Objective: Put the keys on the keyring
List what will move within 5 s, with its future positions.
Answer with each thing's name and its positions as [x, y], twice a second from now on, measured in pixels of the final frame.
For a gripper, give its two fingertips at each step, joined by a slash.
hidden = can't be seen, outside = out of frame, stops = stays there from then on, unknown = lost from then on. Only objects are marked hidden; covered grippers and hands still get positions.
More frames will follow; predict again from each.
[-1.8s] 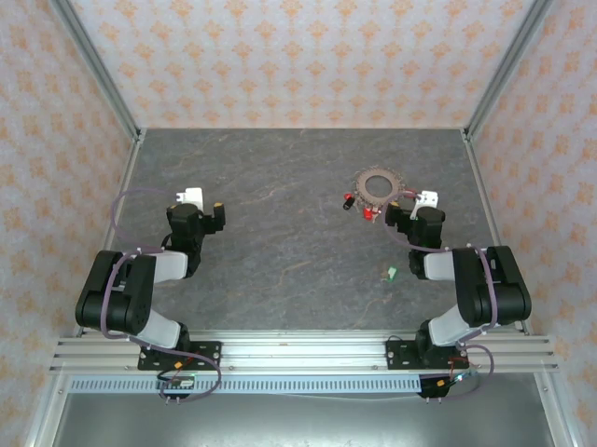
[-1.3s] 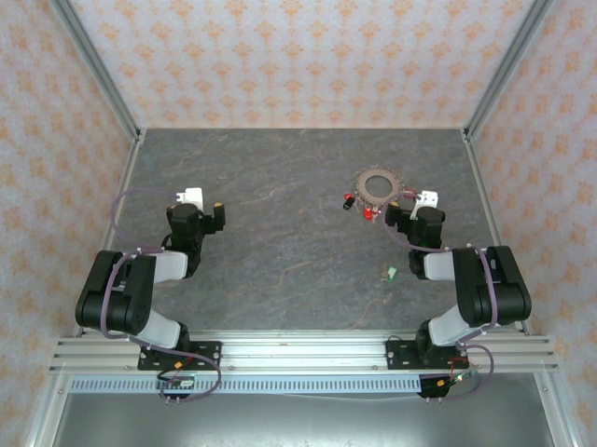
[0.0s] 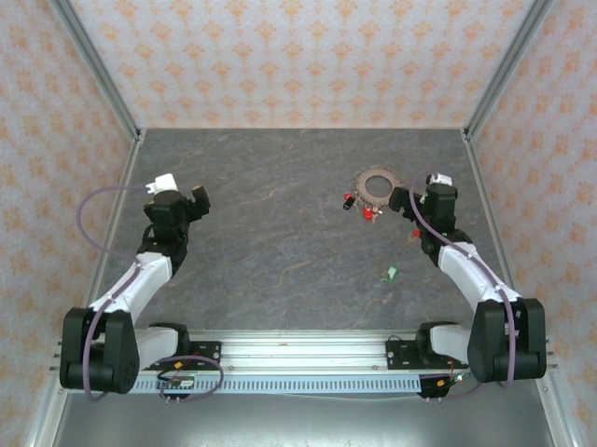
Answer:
metal keyring disc with tagged keys: [378, 189] [378, 189] [378, 189] [378, 189] [371, 197] [350, 223] [335, 242] stops
robot's left gripper: [162, 201]/[195, 190] [173, 205]/[201, 187] [198, 220]/[222, 203] [206, 221]/[231, 207] [204, 221]/[229, 208] [219, 227]/[242, 216] [251, 226]/[268, 220] [300, 226]/[309, 225] [312, 235]/[317, 235] [313, 241]/[316, 240] [314, 242]/[315, 241]
robot's right gripper: [400, 192]/[431, 203] [391, 198]/[412, 209] [384, 187]/[397, 195] [366, 185]/[379, 192] [355, 197]/[368, 202] [330, 226]/[343, 231] [313, 246]/[325, 251] [359, 243]/[369, 251] [354, 246]/[364, 255] [349, 244]/[358, 254] [348, 241]/[354, 249]

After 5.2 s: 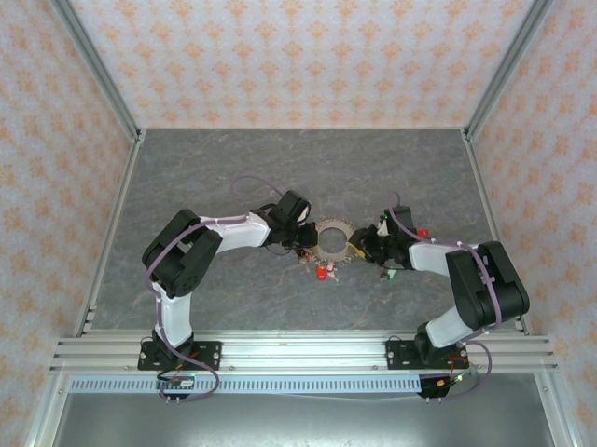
metal keyring disc with tagged keys: [332, 243] [331, 238] [330, 234] [329, 231] [328, 229] [326, 226] [326, 223] [326, 219] [326, 215] [326, 210] [327, 205]
robot's left gripper: [314, 241]/[316, 241] [312, 239]/[315, 238] [294, 226]/[312, 223] [289, 220]/[306, 212] [293, 230]/[309, 220] [303, 230]/[315, 221] [306, 227]/[314, 219] [304, 221]/[316, 210] [304, 217]/[309, 211] [304, 207]/[307, 203] [307, 199]/[309, 196]
robot's right gripper: [350, 241]/[355, 247] [353, 245]/[354, 247] [353, 236]/[354, 236] [350, 229]/[350, 229] [350, 230]/[350, 230] [348, 227]/[349, 227] [349, 223]/[349, 224] [348, 223]/[348, 224] [348, 222]/[348, 223] [348, 219]/[349, 220] [347, 211]/[350, 218]

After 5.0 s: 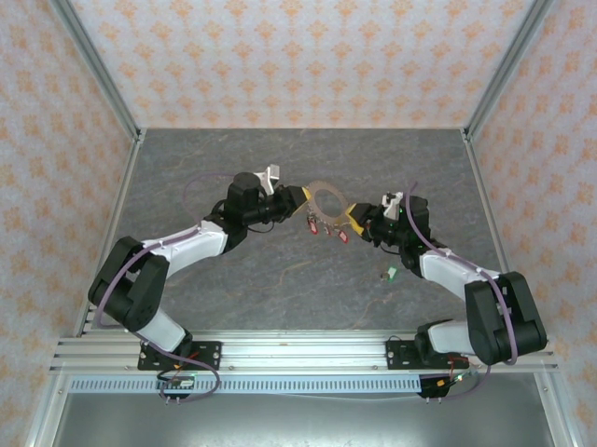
metal keyring disc with tagged keys: [327, 205] [326, 204] [326, 199] [327, 195] [328, 194] [330, 194] [331, 194] [331, 196] [329, 194] [323, 186] [319, 182]
robot's left gripper: [307, 198]/[309, 196] [307, 197]/[309, 194] [307, 191]/[309, 189] [309, 188]/[310, 185] [307, 188]/[309, 186] [299, 198]/[312, 184] [309, 189]/[314, 184] [313, 186]/[314, 185] [312, 181]/[313, 181] [299, 170]/[300, 170] [298, 167]/[299, 168]
robot's right gripper: [347, 211]/[350, 218] [348, 205]/[352, 216] [348, 201]/[351, 216] [343, 196]/[343, 204] [347, 192]/[346, 194] [351, 189]/[351, 191] [351, 189]/[352, 191] [351, 190]/[352, 191] [360, 188]/[366, 193] [366, 201]/[374, 197] [352, 219]/[358, 213]

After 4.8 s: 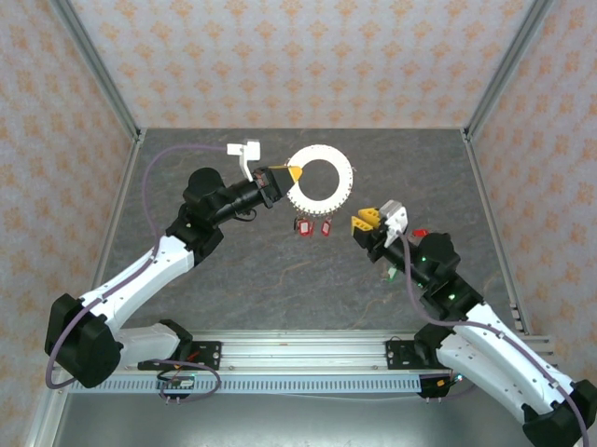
robot's right gripper: [353, 217]/[360, 212] [351, 217]/[357, 211] [339, 223]/[343, 217] [337, 218]/[340, 215] [336, 214]/[338, 211] [334, 214]/[338, 209] [334, 214]/[338, 209] [336, 209]/[340, 205] [337, 210]/[340, 207] [339, 206]/[339, 206] [337, 211]/[337, 211]

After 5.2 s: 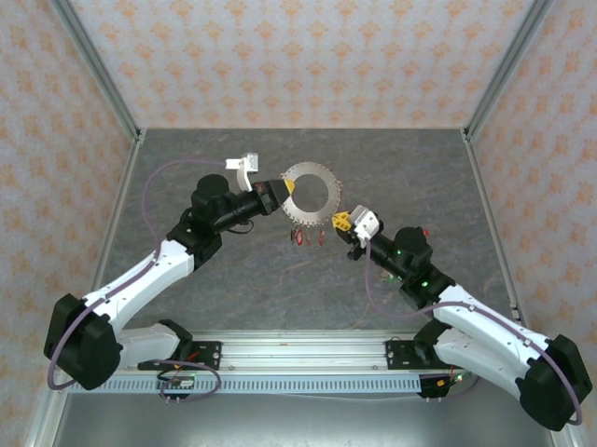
metal keyring disc with tagged keys: [311, 195] [311, 218] [311, 242] [311, 248] [317, 253] [321, 253] [319, 252] [315, 251] stops
robot's left gripper: [290, 183]/[292, 183] [279, 221]/[289, 216] [275, 245]/[288, 238] [255, 223]/[275, 215] [273, 210]/[290, 217] [298, 220]/[303, 226] [306, 234]/[309, 242] [310, 237]/[312, 244] [313, 240]/[313, 243] stops
robot's right gripper: [335, 217]/[335, 217] [325, 233]/[325, 233] [326, 244]/[326, 244] [322, 247]/[322, 247] [321, 240]/[321, 240] [321, 241]/[321, 241] [318, 241]/[318, 241] stops

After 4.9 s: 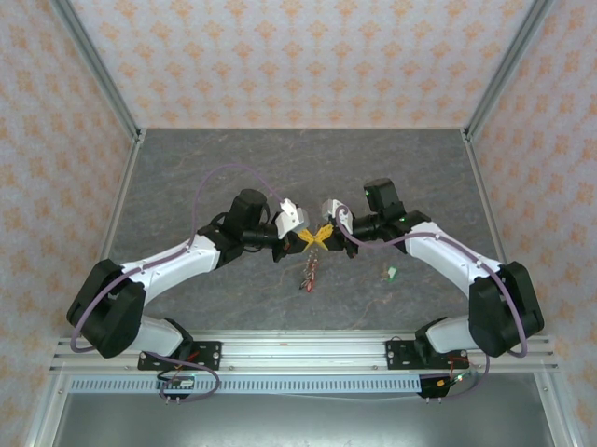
robot's right gripper: [316, 240]/[316, 240] [321, 240]/[322, 234] [372, 204]/[380, 204] [385, 259]/[392, 262] [380, 275]/[387, 277] [382, 276]/[388, 278] stops

